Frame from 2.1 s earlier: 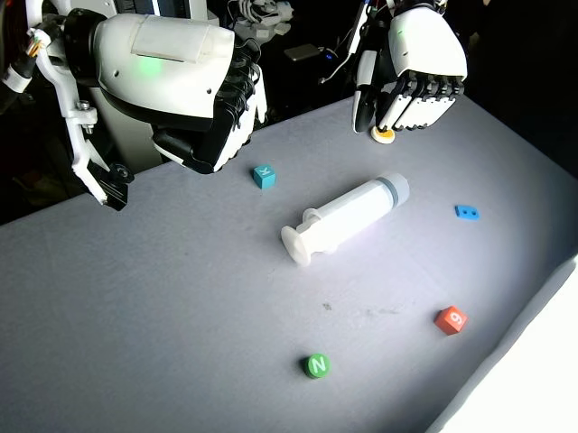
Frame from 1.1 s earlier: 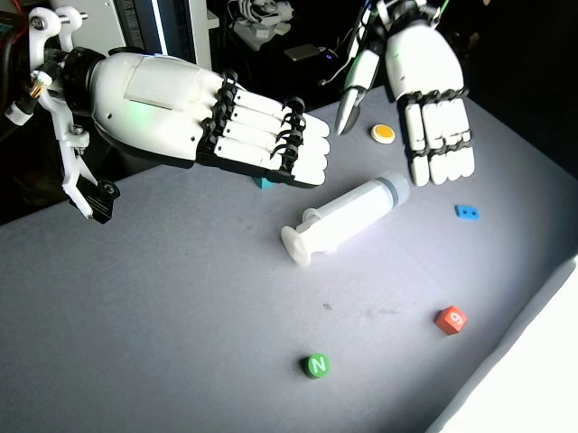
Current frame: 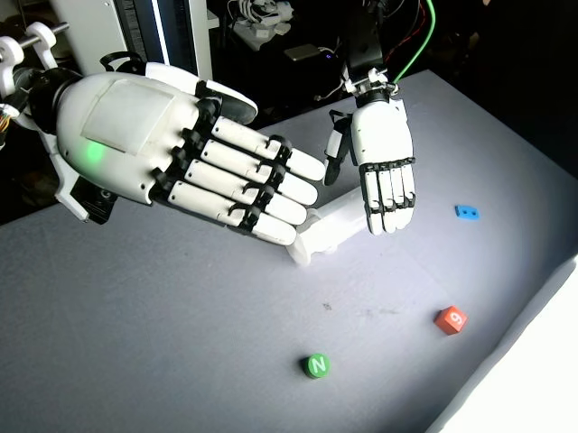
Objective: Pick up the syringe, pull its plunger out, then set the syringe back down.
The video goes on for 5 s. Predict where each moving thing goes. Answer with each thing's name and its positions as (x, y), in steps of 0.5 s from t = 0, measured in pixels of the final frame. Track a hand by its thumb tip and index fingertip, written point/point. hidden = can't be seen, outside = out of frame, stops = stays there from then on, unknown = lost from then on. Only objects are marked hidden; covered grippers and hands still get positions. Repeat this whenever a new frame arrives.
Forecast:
large white plastic syringe: (345, 216) (345, 216) (347, 217) (348, 217) (345, 207) (343, 194) (347, 185) (349, 183) stops
left robot hand: (256, 114)/(324, 173) (257, 114)/(324, 173) (258, 114)/(324, 174) (258, 114)/(322, 176) (256, 105)/(324, 169) (256, 88)/(330, 152) (267, 123)/(329, 171) (273, 161)/(326, 210) (278, 182)/(332, 238) (286, 192)/(341, 246) (290, 192)/(332, 240)
right robot hand: (327, 184)/(376, 234) (326, 198)/(374, 249) (327, 202)/(371, 243) (328, 202)/(367, 234) (327, 191)/(364, 228) (329, 174)/(361, 217) (331, 166)/(364, 212) (331, 164)/(366, 210) (332, 163)/(369, 210) stops

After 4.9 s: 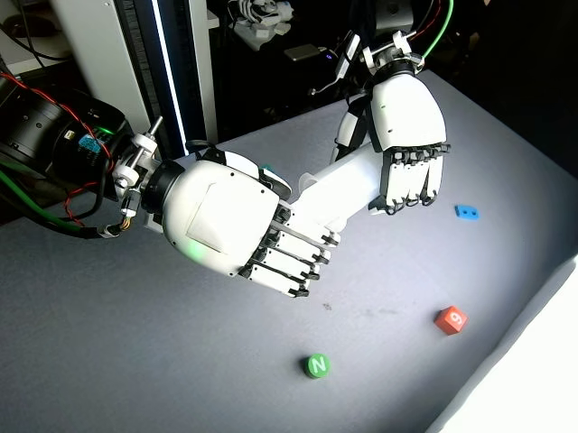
large white plastic syringe: (354, 180) (349, 180) (338, 182) (328, 185) (314, 191) (304, 197) (296, 203) (290, 207) (291, 209) (308, 216) (308, 216)
left robot hand: (290, 192)/(334, 241) (292, 193)/(322, 237) (277, 195)/(308, 243) (262, 196)/(294, 249) (240, 205)/(270, 258) (225, 213)/(254, 265) (213, 218)/(240, 271) (201, 224)/(227, 278) (200, 226)/(226, 281) (211, 231)/(251, 347) (217, 203)/(259, 333)
right robot hand: (335, 162)/(373, 210) (331, 161)/(368, 209) (327, 159)/(364, 210) (323, 157)/(360, 210) (322, 157)/(359, 210) (324, 157)/(360, 211) (325, 158)/(361, 211) (326, 159)/(362, 211) (329, 160)/(365, 210) (338, 162)/(377, 210) (338, 162)/(377, 210)

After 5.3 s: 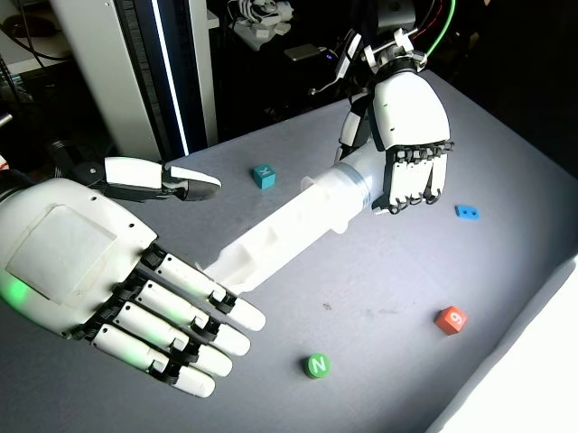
large white plastic syringe: (308, 216) (308, 222) (302, 225) (299, 227) (301, 228) (301, 247) (305, 251) stops
left robot hand: (220, 186)/(264, 324) (221, 184)/(266, 322) (222, 185)/(268, 319) (222, 186)/(269, 318) (221, 189)/(267, 316) (221, 189)/(268, 314) (221, 193)/(267, 316) (220, 199)/(253, 336) (220, 214)/(231, 364) (224, 205)/(228, 295) (227, 196)/(225, 226)
right robot hand: (338, 162)/(377, 210) (334, 171)/(371, 214) (324, 182)/(358, 219) (318, 188)/(350, 223) (317, 189)/(350, 223) (311, 206)/(354, 251) (306, 206)/(350, 251) (308, 202)/(353, 249) (302, 184)/(368, 243) (317, 175)/(363, 209) (331, 165)/(358, 176)

